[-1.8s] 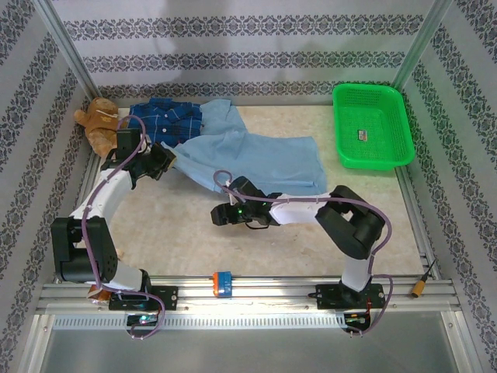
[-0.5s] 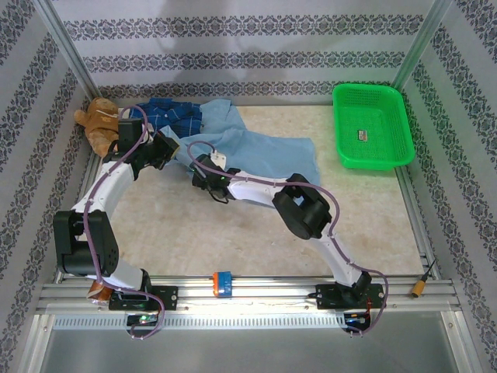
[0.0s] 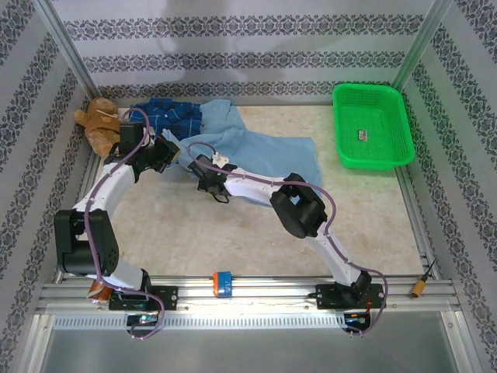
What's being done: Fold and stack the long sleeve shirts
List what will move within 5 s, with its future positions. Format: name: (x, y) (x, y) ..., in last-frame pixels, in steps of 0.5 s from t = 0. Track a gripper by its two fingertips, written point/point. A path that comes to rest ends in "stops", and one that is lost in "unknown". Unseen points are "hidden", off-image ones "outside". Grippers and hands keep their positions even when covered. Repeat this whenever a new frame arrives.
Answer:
light blue long sleeve shirt: (247, 156) (247, 156) (247, 156) (247, 156) (247, 157) (247, 158) (244, 164) (241, 169) (238, 174) (235, 175) (234, 173)
robot's left gripper: (178, 150)/(179, 150) (182, 144)/(182, 143) (184, 139)/(185, 138) (185, 138)/(185, 138) (185, 138)/(185, 138) (185, 139)/(185, 138) (184, 142)/(185, 142) (179, 162)/(179, 162) (158, 221)/(170, 211) (142, 202)/(162, 182) (143, 195)/(161, 175)
robot's right gripper: (213, 183)/(214, 183) (217, 183)/(225, 184) (196, 193)/(209, 192) (193, 189)/(206, 187) (199, 183)/(211, 181) (213, 188)/(214, 188) (210, 189)/(211, 189) (200, 203)/(201, 203) (193, 219)/(194, 219) (186, 187)/(187, 187) (186, 142)/(186, 143)

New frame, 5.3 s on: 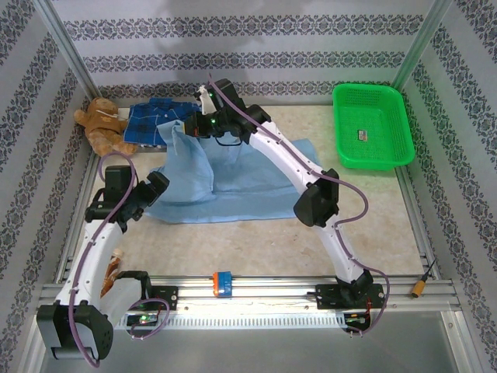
robot's left gripper: (145, 203)/(164, 182) (158, 213)/(172, 195) (159, 219)/(172, 202) (155, 214)/(169, 196) (155, 215)/(170, 196) (156, 202)/(174, 184) (161, 192)/(179, 176) (164, 192)/(183, 177) (163, 193)/(183, 179) (162, 189)/(184, 176) (162, 186)/(183, 174)
robot's right gripper: (185, 130)/(186, 130) (186, 114)/(186, 114) (193, 144)/(194, 144) (231, 186)/(232, 186) (249, 196)/(259, 195) (247, 213)/(266, 211) (234, 215)/(251, 212) (250, 193)/(268, 195) (255, 205)/(271, 207) (233, 188)/(245, 191) (236, 189)/(246, 191)

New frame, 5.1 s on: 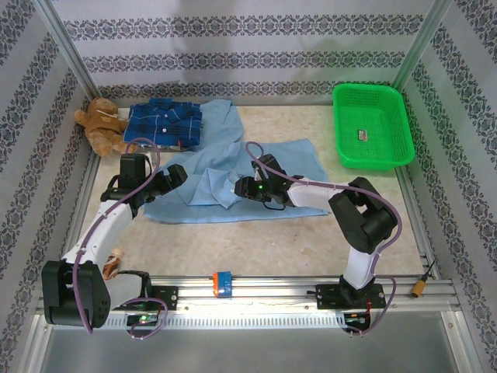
robot's left gripper: (162, 186)/(183, 174) (161, 185)/(183, 173) (162, 186)/(183, 173) (181, 188)/(201, 174) (175, 188)/(194, 172) (146, 197)/(164, 179) (177, 176)/(195, 161) (194, 190)/(213, 177) (193, 198)/(212, 186) stops
robot's right gripper: (237, 189)/(247, 192) (239, 187)/(244, 188) (247, 186)/(248, 186) (269, 192)/(269, 193) (255, 178)/(255, 178) (249, 180)/(249, 180) (260, 186)/(273, 188) (252, 197)/(265, 201) (250, 197)/(260, 201) (257, 197)/(258, 197) (269, 194)/(269, 194)

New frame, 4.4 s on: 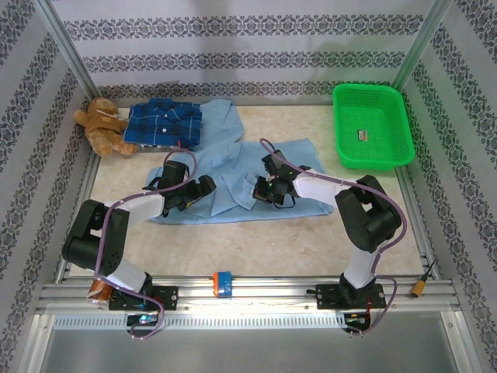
robot's left gripper: (193, 198)/(212, 186) (192, 198)/(211, 187) (188, 197)/(208, 186) (183, 196)/(204, 185) (183, 196)/(202, 181) (188, 160)/(209, 156) (192, 183)/(209, 188) (198, 184)/(211, 189) (205, 185)/(206, 185) (200, 184)/(200, 184) (193, 183)/(201, 184)
robot's right gripper: (256, 197)/(256, 197) (263, 195)/(264, 196) (294, 196)/(294, 196) (304, 202)/(305, 202) (304, 206)/(305, 206) (303, 205)/(303, 206) (303, 204)/(304, 204) (302, 205)/(303, 205) (302, 203)/(302, 203) (302, 200)/(302, 201) (299, 202)/(307, 203)

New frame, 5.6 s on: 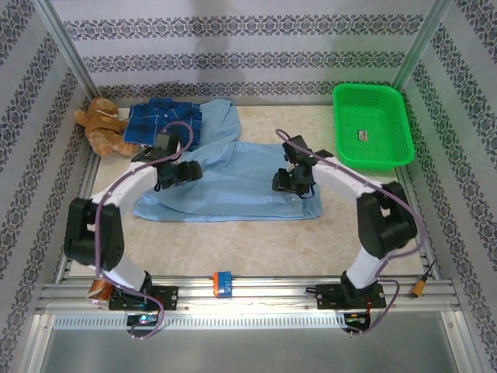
light blue long sleeve shirt: (230, 176) (226, 183) (235, 195) (250, 201) (251, 203) (250, 210) stops
robot's left gripper: (176, 179)/(196, 174) (159, 203)/(178, 192) (164, 214)/(181, 199) (168, 189)/(188, 177) (169, 216)/(190, 204) (165, 232)/(186, 217) (179, 160)/(201, 154) (189, 160)/(204, 160) (191, 159)/(203, 159) (197, 159)/(198, 159) (188, 159)/(189, 159)
robot's right gripper: (277, 188)/(288, 190) (286, 205)/(296, 209) (295, 219)/(308, 224) (326, 213)/(344, 221) (298, 194)/(315, 201) (305, 207)/(322, 215) (310, 172)/(332, 178) (312, 174)/(334, 178) (311, 176)/(332, 181) (322, 174)/(342, 179) (322, 169)/(337, 171)

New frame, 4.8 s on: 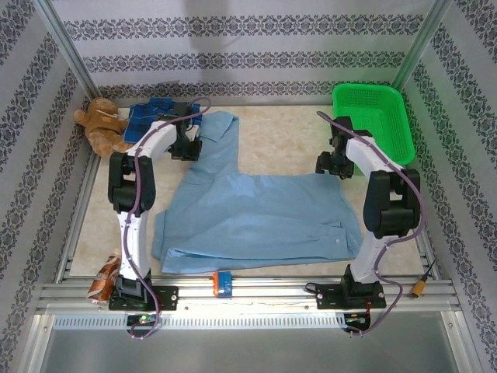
light blue long sleeve shirt: (249, 214) (249, 214) (249, 214) (249, 214) (249, 214) (249, 213) (249, 212) (249, 213) (250, 218) (252, 223) (252, 225)
robot's left gripper: (193, 160)/(194, 160) (185, 158)/(186, 158) (183, 159)/(183, 159) (183, 160)/(184, 160) (183, 159)/(184, 159) (183, 158)/(183, 158) (182, 153)/(183, 153) (180, 160)/(181, 160) (175, 173)/(175, 173) (169, 193)/(169, 193) (167, 212)/(168, 212)
robot's right gripper: (322, 172)/(339, 175) (320, 170)/(334, 172) (324, 171)/(335, 172) (324, 170)/(332, 170) (327, 172)/(336, 172) (329, 170)/(329, 170) (331, 163)/(332, 163) (334, 170)/(334, 170) (338, 178)/(338, 178) (339, 201)/(339, 201) (339, 210)/(339, 211)

